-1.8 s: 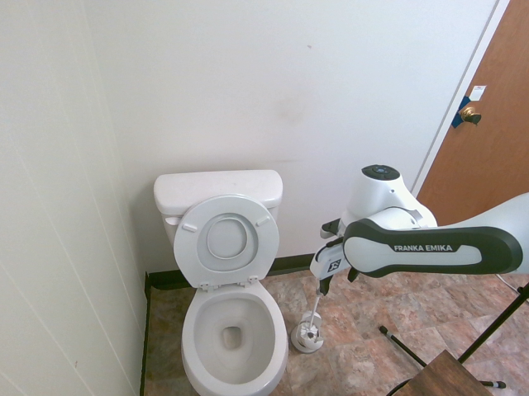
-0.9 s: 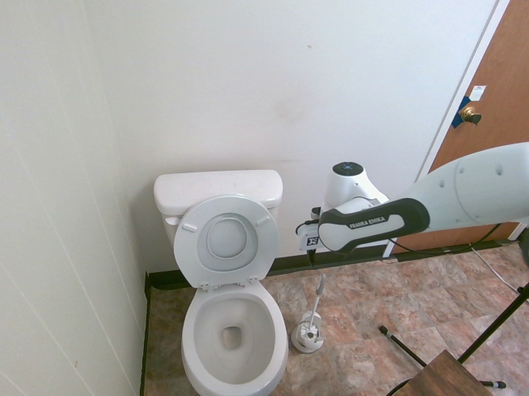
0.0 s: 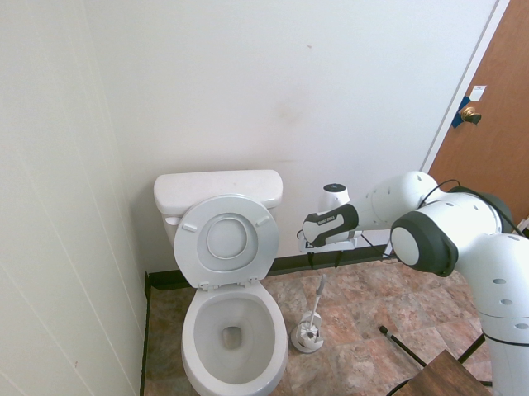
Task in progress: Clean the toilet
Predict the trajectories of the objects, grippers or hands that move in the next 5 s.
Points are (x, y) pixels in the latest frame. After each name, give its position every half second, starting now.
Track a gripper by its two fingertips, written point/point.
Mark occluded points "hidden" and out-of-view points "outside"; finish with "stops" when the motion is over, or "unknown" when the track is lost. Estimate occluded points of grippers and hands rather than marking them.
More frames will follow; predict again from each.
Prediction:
white toilet brush: (314, 311) (314, 311) (314, 311) (314, 311) (314, 310) (318, 308) (327, 303) (337, 298) (323, 285) (308, 270) (277, 286)
robot gripper: (312, 270)/(336, 268) (314, 283)/(335, 282) (312, 288)/(333, 287) (312, 290)/(330, 290) (315, 289)/(325, 289) (320, 287)/(326, 286) (330, 283)/(336, 282) (341, 280)/(346, 277) (331, 266)/(337, 263) (320, 252)/(327, 248) (286, 268)/(293, 264)

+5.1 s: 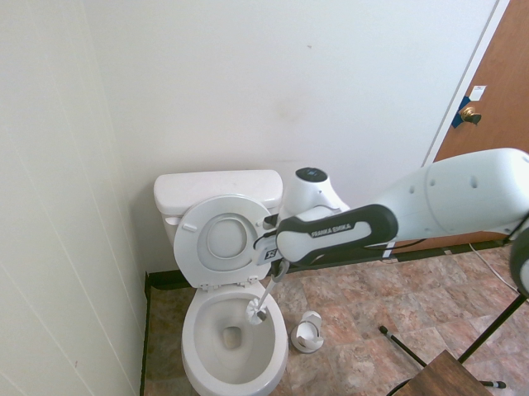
white toilet brush: (266, 294) (243, 304) (225, 309) (218, 313) (222, 332) (251, 327) (254, 314) (246, 303) (239, 297) (232, 292) (281, 278)
robot gripper: (274, 276)/(281, 272) (243, 290)/(250, 287) (222, 295)/(229, 291) (213, 299)/(221, 295) (217, 320)/(225, 315) (256, 319)/(262, 315) (261, 303)/(268, 299) (251, 290)/(258, 286) (242, 284)/(249, 280) (233, 278)/(240, 274) (285, 262)/(292, 259)

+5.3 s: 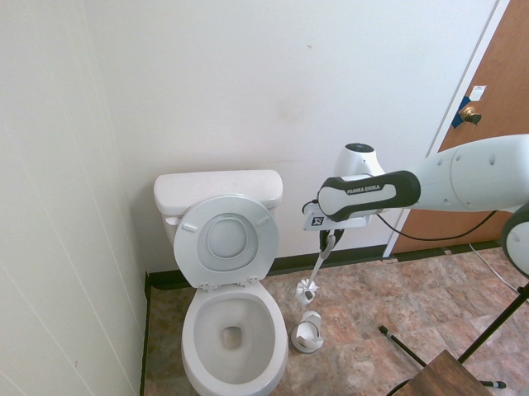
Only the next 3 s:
white toilet brush: (316, 269) (324, 287) (323, 296) (319, 303) (316, 309) stops
robot gripper: (322, 251)/(330, 249) (329, 267)/(335, 266) (326, 276)/(332, 275) (322, 283)/(328, 282) (317, 290)/(323, 290) stops

